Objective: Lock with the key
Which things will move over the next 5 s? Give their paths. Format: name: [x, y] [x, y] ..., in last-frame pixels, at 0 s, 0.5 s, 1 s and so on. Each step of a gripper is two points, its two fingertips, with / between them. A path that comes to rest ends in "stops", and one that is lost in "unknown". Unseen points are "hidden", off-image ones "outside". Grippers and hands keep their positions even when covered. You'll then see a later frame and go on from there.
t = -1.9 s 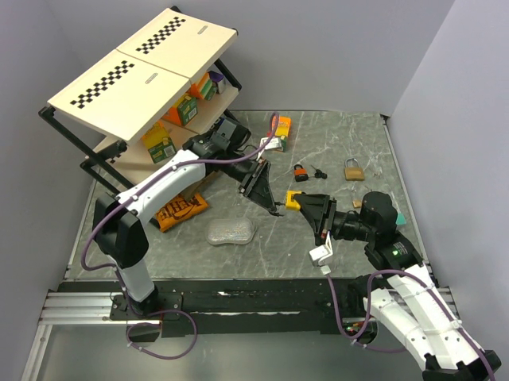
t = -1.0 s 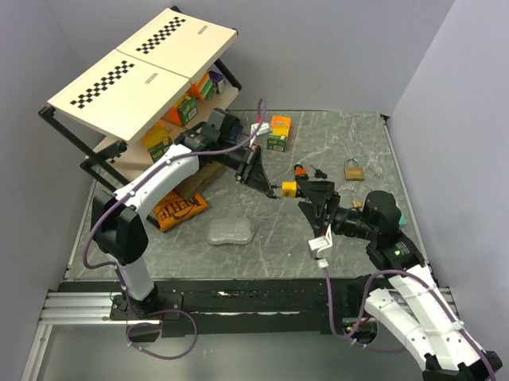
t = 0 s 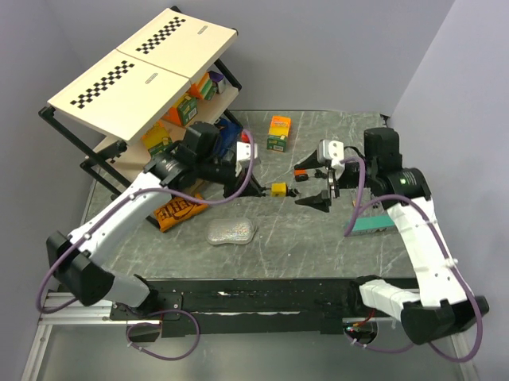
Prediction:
yellow padlock: [277, 190] [280, 187] [284, 185] [285, 186] [284, 189] [280, 188] [281, 188] [281, 196] [280, 201] [278, 199] [273, 197]
small silver keys: [292, 192] [295, 190] [299, 188] [300, 188] hidden hidden hidden [296, 201] [293, 204] [297, 203] [303, 200]
robot's left gripper: [262, 191]/[262, 192] [268, 183]/[268, 184] [268, 186]/[268, 186] [270, 187]/[270, 187] [271, 191]/[271, 191] [272, 192]/[272, 193] [274, 191]/[274, 192] [271, 200]/[271, 200] [270, 202]/[270, 202] [271, 201]/[271, 201] [265, 199]/[265, 199]
robot's right gripper: [295, 201]/[296, 168] [292, 204]/[292, 175] [290, 203]/[290, 174] [289, 202]/[288, 178] [283, 197]/[282, 186] [276, 197]/[275, 188] [275, 195]/[275, 187] [295, 192]/[295, 175] [295, 204]/[295, 192] [293, 200]/[293, 200] [306, 198]/[306, 198]

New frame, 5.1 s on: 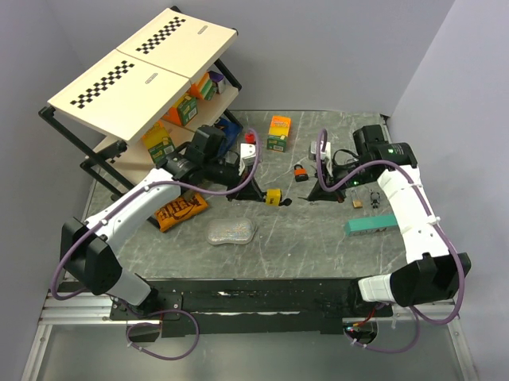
yellow padlock: [272, 197] [266, 196] [265, 198] [264, 202] [267, 209] [270, 216] [270, 222] [270, 225] stops
small silver keys: [305, 199] [314, 210] [320, 208] [322, 201] [323, 199] hidden hidden hidden hidden hidden hidden
robot's left gripper: [263, 198]/[263, 198] [258, 198]/[258, 198] [256, 200]/[257, 200] [255, 203]/[255, 203] [256, 208]/[256, 208] [263, 219]/[263, 220] [262, 222]/[261, 223] stops
robot's right gripper: [309, 198]/[309, 198] [316, 205]/[316, 205] [323, 200]/[323, 200] [323, 195]/[330, 192] [311, 197]/[322, 178] [288, 235]/[287, 203] [290, 237]/[286, 209] [287, 235]/[284, 207] [283, 237]/[280, 212] [281, 234]/[278, 216] [282, 235]/[277, 210]

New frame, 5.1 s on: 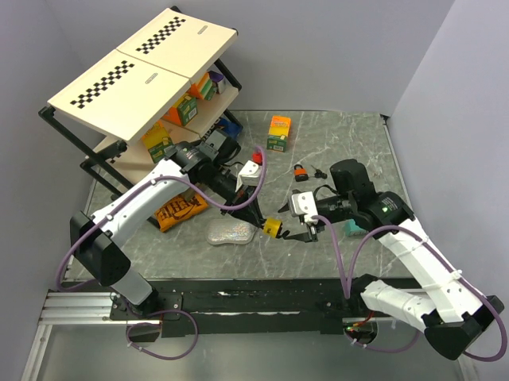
yellow padlock: [271, 227] [271, 227] [271, 227] [268, 227] [268, 220] [271, 210] [279, 205] [282, 205] [282, 204] hidden hidden
robot's left gripper: [262, 224]/[262, 225] [262, 225]/[262, 225] [262, 225]/[262, 225] [260, 224]/[259, 225] [257, 223]/[257, 223] [261, 208]/[261, 208] [273, 204]/[273, 204] [275, 204]/[276, 204] [277, 201]/[277, 201] [264, 185]/[276, 191] [246, 164]/[264, 178]
robot's right gripper: [284, 237]/[278, 212] [285, 236]/[280, 211] [282, 233]/[278, 213] [278, 233]/[275, 216] [275, 228]/[273, 213] [292, 216]/[297, 188] [289, 219]/[295, 188] [278, 214]/[280, 190] [279, 210]/[279, 192] [282, 207]/[286, 191] [294, 204]/[306, 200]

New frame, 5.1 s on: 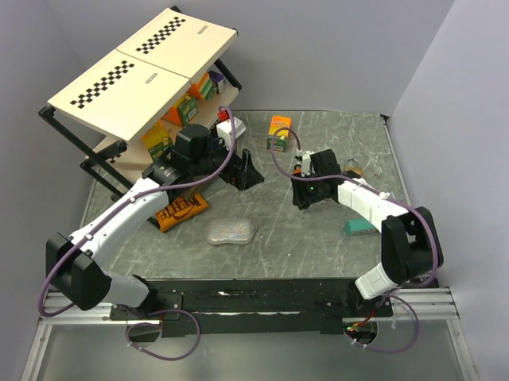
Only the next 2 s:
robot's left gripper: [246, 164]/[263, 178] [245, 163]/[262, 178] [243, 162]/[261, 177] [243, 154]/[262, 167] [237, 159]/[257, 170]
robot's right gripper: [295, 203]/[307, 199] [295, 196]/[308, 195] [294, 197]/[312, 196] [291, 176]/[315, 173] [307, 165]/[330, 157]

